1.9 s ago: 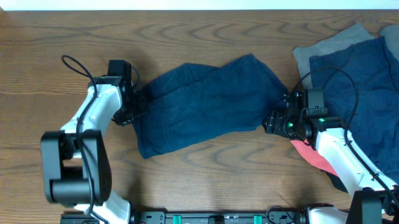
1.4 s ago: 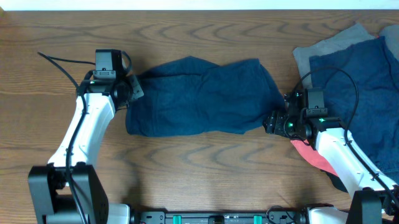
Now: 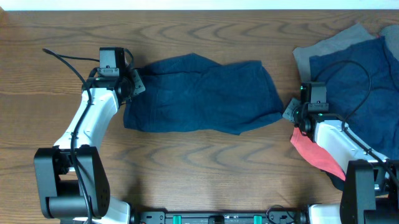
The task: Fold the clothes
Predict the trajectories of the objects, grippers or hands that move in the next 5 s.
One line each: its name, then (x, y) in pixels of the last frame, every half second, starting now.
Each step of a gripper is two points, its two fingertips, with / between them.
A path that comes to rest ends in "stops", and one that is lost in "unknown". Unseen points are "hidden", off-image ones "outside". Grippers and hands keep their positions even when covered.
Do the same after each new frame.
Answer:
navy blue shorts: (203, 96) (203, 97) (203, 98) (203, 98) (203, 98) (203, 98) (203, 98) (202, 96) (201, 90) (198, 82) (201, 82)
robot's left gripper: (133, 85)/(134, 85) (134, 85)/(134, 85) (134, 86)/(134, 85) (134, 86)/(134, 86) (134, 87)/(134, 87) (134, 87)/(134, 87) (134, 87)/(134, 87) (134, 88)/(134, 88) (132, 68)/(133, 68) (134, 49)/(135, 49) (131, 60)/(150, 53)
robot's right gripper: (293, 108)/(295, 109) (281, 114)/(283, 115) (289, 113)/(293, 115) (278, 111)/(281, 112) (275, 108)/(280, 109) (292, 107)/(292, 107) (284, 110)/(284, 110) (281, 107)/(281, 107) (282, 109)/(282, 109) (285, 111)/(285, 111) (287, 112)/(287, 112)

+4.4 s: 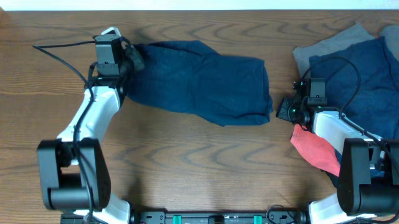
navy blue shorts: (198, 83) (201, 82) (200, 82) (201, 83) (205, 89) (208, 94) (208, 94) (208, 94) (206, 91) (203, 86) (199, 90)
robot's left gripper: (132, 52)/(133, 51) (136, 61)/(153, 53) (106, 72)/(130, 59) (136, 92)/(137, 91) (146, 126)/(148, 125) (124, 102)/(146, 89) (125, 86)/(142, 77) (131, 92)/(143, 87) (143, 91)/(144, 91) (136, 64)/(137, 64) (138, 68)/(138, 68)
robot's right gripper: (285, 111)/(285, 111) (287, 112)/(287, 112) (281, 110)/(287, 112) (279, 111)/(286, 113) (280, 113)/(288, 115) (280, 114)/(289, 117) (280, 114)/(289, 117) (280, 114)/(289, 117) (280, 114)/(289, 117) (279, 114)/(288, 117) (268, 110)/(276, 113)

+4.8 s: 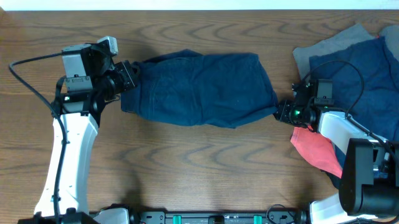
navy blue shorts: (199, 90) (199, 90) (198, 90) (198, 90) (198, 90) (198, 88) (197, 82) (195, 85) stops
robot's left gripper: (137, 68)/(138, 67) (138, 69)/(139, 69) (138, 70)/(139, 70) (138, 71)/(139, 71) (138, 71)/(139, 71) (138, 71)/(139, 71) (126, 51)/(126, 51) (127, 55)/(128, 55) (124, 72)/(135, 66) (105, 87)/(129, 74) (121, 98)/(143, 88)
robot's right gripper: (273, 111)/(282, 114) (260, 111)/(266, 113) (260, 105)/(266, 106) (263, 103)/(267, 104) (271, 101)/(275, 101) (272, 98)/(275, 98) (273, 99)/(275, 99) (274, 100)/(275, 101) (274, 102)/(275, 102) stops

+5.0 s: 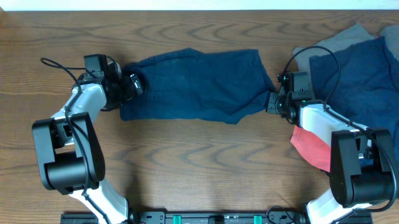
navy blue shorts: (195, 86) (199, 90) (195, 100) (186, 102) (185, 105) (189, 105) (194, 104) (199, 102) (198, 101) (197, 100) (207, 100)
robot's left gripper: (121, 98)/(143, 88) (140, 103)/(141, 102) (134, 102)/(135, 102) (130, 97)/(131, 97) (136, 95)/(137, 95) (158, 93)/(159, 93) (154, 92)/(155, 92) (153, 92)/(154, 92) (153, 92)/(153, 92) (164, 84)/(165, 84) (187, 85)/(188, 85)
robot's right gripper: (273, 103)/(276, 104) (274, 109)/(280, 109) (281, 94)/(286, 95) (218, 121)/(218, 121) (183, 142)/(183, 141) (176, 144)/(178, 143) (231, 118)/(234, 117) (266, 112)/(270, 111) (260, 116)/(264, 116) (233, 129)/(237, 128) (247, 132)/(251, 131)

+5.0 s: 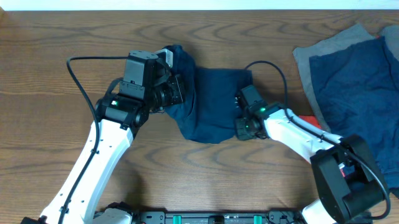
navy blue shorts: (207, 100) (214, 101) (219, 100) (227, 100) (232, 101) (233, 103) (231, 106) (229, 109) (228, 110) (227, 109) (223, 110)
robot's left gripper: (187, 85)/(188, 85) (188, 84)/(189, 84) (189, 82)/(189, 82) (216, 81)/(217, 81) (240, 85)/(244, 85) (212, 76)/(227, 74) (194, 95)/(210, 92) (193, 120)/(200, 119) (201, 153)/(205, 152) (166, 77)/(191, 77) (172, 103)/(185, 102)
robot's right gripper: (247, 132)/(251, 131) (270, 123)/(277, 122) (264, 111)/(269, 111) (263, 110)/(267, 110) (262, 113)/(268, 113) (282, 104)/(295, 105) (251, 103)/(260, 102) (262, 132)/(268, 132) (261, 103)/(275, 103) (261, 109)/(278, 109) (253, 119)/(268, 120)

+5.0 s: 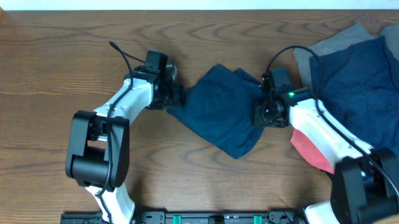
navy blue shorts: (223, 110) (226, 115) (227, 114) (228, 115) (204, 100) (168, 94) (130, 92) (92, 89) (87, 85) stops
robot's left gripper: (172, 103)/(185, 102) (181, 138)/(189, 137) (176, 103)/(200, 101) (199, 105)/(216, 105) (190, 96)/(191, 96) (75, 87)/(76, 86) (57, 110)/(68, 85) (79, 97)/(99, 75) (131, 133)/(160, 124) (131, 141)/(162, 134) (109, 136)/(145, 134)
robot's right gripper: (253, 119)/(268, 120) (251, 115)/(267, 116) (254, 115)/(270, 117) (255, 117)/(272, 118) (263, 120)/(283, 122) (277, 116)/(299, 120) (277, 116)/(300, 120) (262, 106)/(291, 112) (276, 125)/(303, 136) (281, 129)/(309, 139) (301, 136)/(335, 143)

